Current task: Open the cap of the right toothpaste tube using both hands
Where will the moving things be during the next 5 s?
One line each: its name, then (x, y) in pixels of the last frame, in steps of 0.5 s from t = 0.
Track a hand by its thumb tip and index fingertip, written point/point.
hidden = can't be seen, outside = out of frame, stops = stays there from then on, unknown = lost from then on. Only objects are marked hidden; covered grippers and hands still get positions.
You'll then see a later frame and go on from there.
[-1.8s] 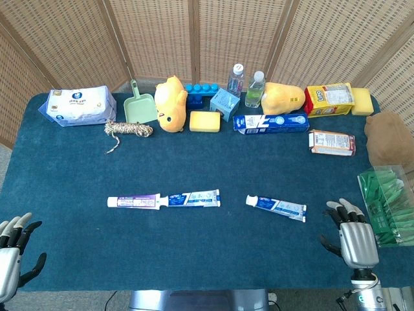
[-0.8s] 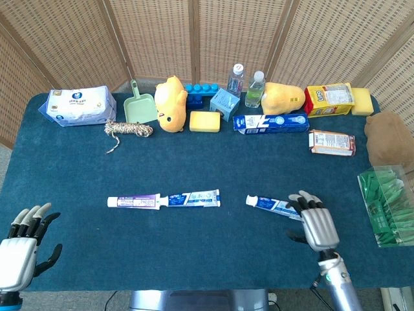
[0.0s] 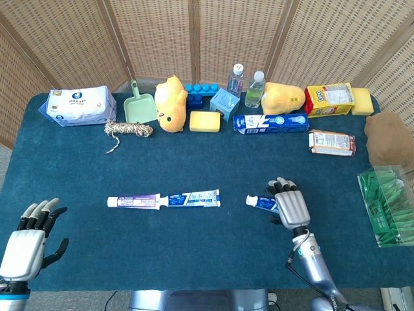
blue and white toothpaste tube: (276, 207) (280, 204) (283, 200) (283, 198) (283, 198) (283, 198) (283, 198) (281, 198) (278, 199) (275, 203) (263, 216)
left hand: (67, 239)/(67, 209) (66, 240)/(65, 209) (65, 240)/(64, 209) (64, 239)/(63, 209) (65, 238)/(65, 208) (66, 239)/(65, 208) (66, 239)/(66, 209) (66, 238)/(65, 208) (67, 236)/(66, 206) (75, 230)/(77, 199) (107, 225)/(115, 196)
right hand: (272, 220)/(268, 189) (281, 215)/(277, 185) (286, 211)/(282, 180) (282, 206)/(279, 179) (287, 209)/(282, 182) (291, 211)/(285, 184) (290, 210)/(285, 183) (286, 209)/(284, 186) (282, 208)/(282, 189) (278, 211)/(279, 194) (264, 223)/(267, 207)

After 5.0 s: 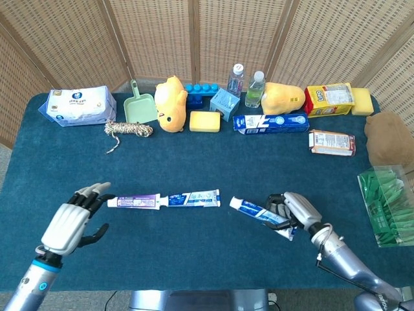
blue and white toothpaste tube: (263, 216) (240, 227) (221, 232) (214, 232) (214, 232) (215, 233) (217, 231) (217, 227) (219, 224) (222, 216) (224, 212)
left hand: (107, 225)/(115, 196) (137, 224)/(148, 198) (164, 230)/(177, 206) (176, 234)/(189, 212) (179, 233)/(190, 215) (182, 231)/(190, 217) (183, 229)/(189, 217) (184, 227)/(188, 215) (180, 225)/(181, 217) (178, 223)/(178, 219) (178, 225)/(178, 220)
right hand: (264, 223)/(267, 207) (244, 234)/(245, 216) (225, 240)/(225, 222) (217, 240)/(217, 223) (217, 239)/(217, 223) (219, 239)/(219, 223) (220, 237)/(222, 221) (222, 232)/(225, 218) (223, 228)/(228, 216) (225, 221)/(231, 209) (226, 216)/(232, 204)

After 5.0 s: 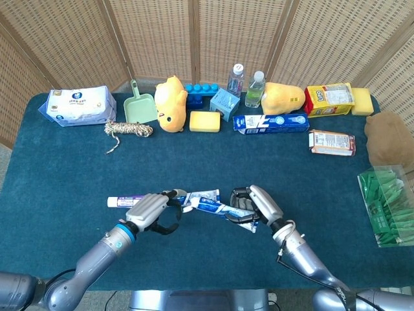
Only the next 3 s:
blue and white toothpaste tube: (224, 212) (239, 203) (261, 196) (273, 196) stops
left hand: (178, 225)/(178, 220) (134, 216)/(136, 206) (77, 219)/(78, 208) (57, 221)/(57, 210) (49, 225)/(49, 206) (34, 240)/(33, 218) (21, 255)/(19, 231)
right hand: (226, 216)/(232, 204) (241, 207)/(247, 195) (262, 200)/(268, 189) (276, 197)/(279, 183) (293, 197)/(294, 175) (312, 210)/(313, 190) (328, 223)/(329, 205)

